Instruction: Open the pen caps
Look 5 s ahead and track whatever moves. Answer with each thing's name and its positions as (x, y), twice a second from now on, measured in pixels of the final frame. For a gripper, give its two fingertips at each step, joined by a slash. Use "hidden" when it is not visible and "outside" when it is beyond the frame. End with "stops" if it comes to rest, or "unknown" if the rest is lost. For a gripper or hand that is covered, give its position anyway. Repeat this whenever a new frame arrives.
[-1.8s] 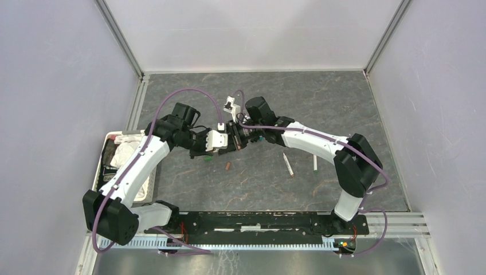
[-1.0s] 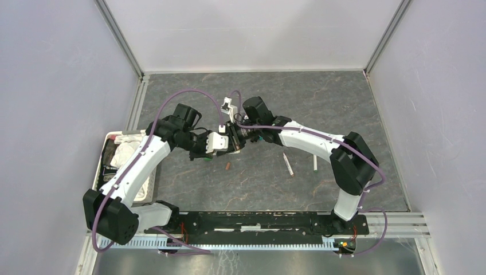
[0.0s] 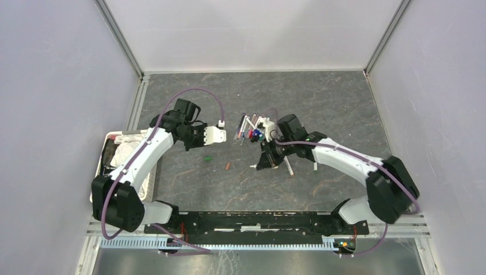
white marker with yellow tip: (263, 166) (283, 151) hidden (297, 161) stops
white marker with teal tip: (264, 128) (264, 128) (264, 128) (264, 128) (264, 128) (264, 128) (264, 128) (267, 129) (273, 133) (272, 127) (246, 124)
teal cap: (260, 137) (260, 137) (260, 137) (260, 137) (260, 137) (260, 137) (260, 137) (263, 138) (273, 141) (272, 138) (247, 137)
robot's left gripper: (202, 144)/(202, 144) (211, 149)/(211, 149) (210, 147)/(211, 150) (210, 137)/(214, 142) (194, 100)/(209, 114) (176, 96)/(195, 106) (182, 107)/(199, 116) (183, 109)/(200, 118) (185, 110)/(202, 119) (191, 112)/(206, 121) (212, 121)/(224, 132)
robot's right gripper: (258, 167)/(258, 167) (289, 154)/(290, 154) (293, 151)/(294, 151) (294, 156)/(296, 156) (293, 156)/(299, 155) (286, 137)/(294, 137) (266, 123)/(274, 123) (267, 125)/(271, 124) (274, 128)/(275, 128) (276, 130)/(276, 130) (245, 117)/(245, 117)

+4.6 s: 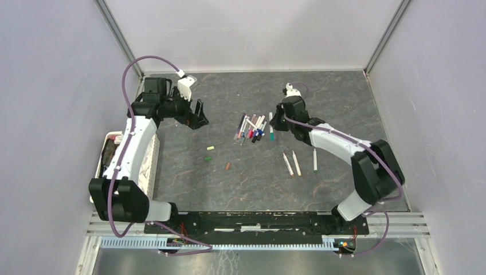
white marker with teal tip: (271, 125) (237, 123) (229, 115) (229, 115) (227, 120) (234, 138) hidden hidden hidden hidden hidden
teal cap: (272, 137) (237, 137) (229, 130) (226, 129) (221, 131) hidden hidden hidden hidden hidden hidden
robot's left gripper: (193, 112)/(208, 122) (219, 125)/(228, 136) (226, 128)/(232, 138) (229, 132)/(231, 134) (223, 134)/(223, 134) (212, 145)/(212, 145) (210, 150)/(210, 150) (210, 151)/(210, 151) (213, 149)/(212, 162) (220, 153)/(219, 160) (219, 156)/(219, 159)
robot's right gripper: (272, 123)/(272, 123) (239, 118)/(239, 118) (230, 111)/(230, 111) (230, 112)/(230, 112) (232, 108)/(240, 108) (225, 126)/(234, 123) (218, 149)/(225, 146) (217, 154)/(221, 153) (222, 158)/(223, 157) stops

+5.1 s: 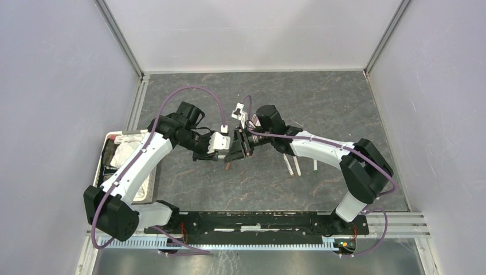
white marker with teal tip: hidden (231, 159) (231, 159) (238, 159) (247, 161) (241, 159) (236, 158) (233, 158) (243, 158) (266, 163) hidden
robot's left gripper: (219, 157)/(218, 159) (218, 158)/(217, 160) (217, 157)/(217, 160) (216, 151)/(215, 153) (214, 147)/(213, 157) (222, 152)/(221, 163) (222, 156)/(221, 160) (222, 158)/(222, 159) (219, 151)/(219, 151) (204, 148)/(204, 149) (208, 150)/(208, 153)
robot's right gripper: (225, 160)/(226, 158) (218, 160)/(220, 158) (221, 161)/(221, 161) (238, 161)/(238, 161) (247, 165)/(248, 165) (228, 160)/(228, 160) (226, 160)/(227, 160) (226, 160)/(226, 160) (237, 159)/(237, 158) (263, 158)/(264, 158) (294, 149)/(295, 149)

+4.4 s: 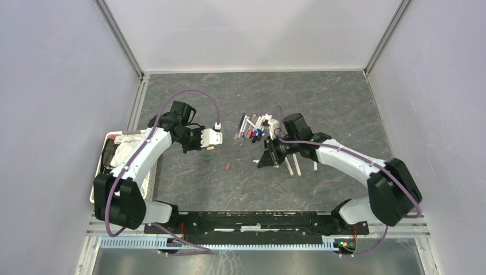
white marker with teal tip: (266, 163) hidden hidden hidden hidden (305, 161) stops
robot's left gripper: (202, 147)/(201, 148) (208, 151)/(208, 154) (208, 150)/(209, 154) (205, 119)/(213, 134) (203, 112)/(214, 127) (202, 112)/(213, 127) (181, 96)/(198, 109) (186, 102)/(203, 115) (188, 105)/(204, 118) stops
robot's right gripper: (259, 165)/(259, 165) (291, 150)/(292, 150) (298, 149)/(299, 149) (301, 150)/(302, 150) (299, 155)/(305, 154) (301, 158)/(308, 157) (283, 129)/(293, 127) (260, 121)/(265, 120) (251, 123)/(256, 121) (252, 126)/(254, 125) (253, 121)/(253, 121)

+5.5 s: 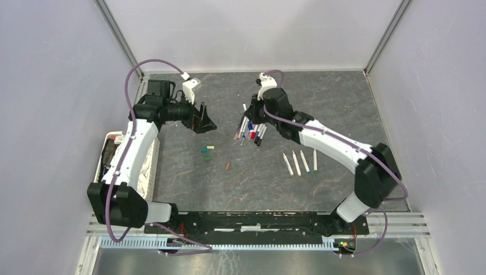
white marker with blue tip: (248, 117) (231, 117) (229, 115) (228, 116) (224, 122) (221, 127) hidden hidden hidden (233, 159) hidden
blue cap: (251, 127) (230, 128) (227, 126) (227, 126) hidden hidden hidden hidden hidden (222, 157) hidden
robot's left gripper: (204, 117)/(217, 127) (220, 123)/(226, 131) (226, 127)/(229, 132) (229, 130)/(231, 133) (229, 132)/(229, 133) (216, 138)/(217, 140) (212, 153)/(212, 156) (212, 153)/(211, 155) (213, 146)/(210, 163) (215, 142)/(213, 160) (220, 151)/(219, 161)
robot's right gripper: (247, 113)/(247, 113) (231, 112)/(231, 112) (228, 111)/(228, 111) (227, 114)/(227, 114) (227, 117)/(227, 117) (231, 104)/(241, 104) (221, 141)/(228, 140) (217, 156)/(221, 155) (220, 158)/(220, 158) (235, 164)/(235, 164) (230, 159)/(230, 159)

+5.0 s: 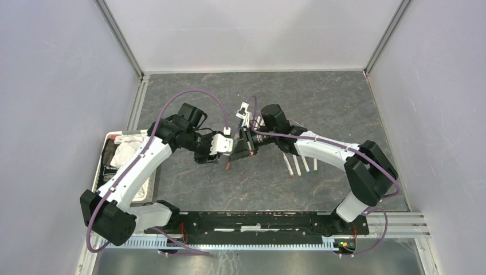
white marker with blue tip: hidden hidden (228, 160) (238, 164) (250, 169) (262, 171) hidden hidden hidden (308, 160) (308, 160)
robot's left gripper: (220, 151)/(218, 162) (220, 156)/(220, 156) (218, 158)/(217, 158) (218, 159)/(218, 159) (221, 150)/(221, 151) (199, 143)/(199, 143) (213, 154)/(213, 155) (213, 152)/(215, 160) (214, 119)/(222, 138) (200, 105)/(213, 123) (197, 105)/(210, 121)
robot's right gripper: (230, 159)/(230, 159) (226, 160)/(228, 158) (225, 162)/(226, 161) (224, 163)/(224, 163) (230, 156)/(230, 156) (257, 172)/(257, 172) (294, 146)/(294, 146) (305, 149)/(306, 149) (308, 153)/(312, 153) (306, 148)/(312, 148) (265, 123)/(272, 122)

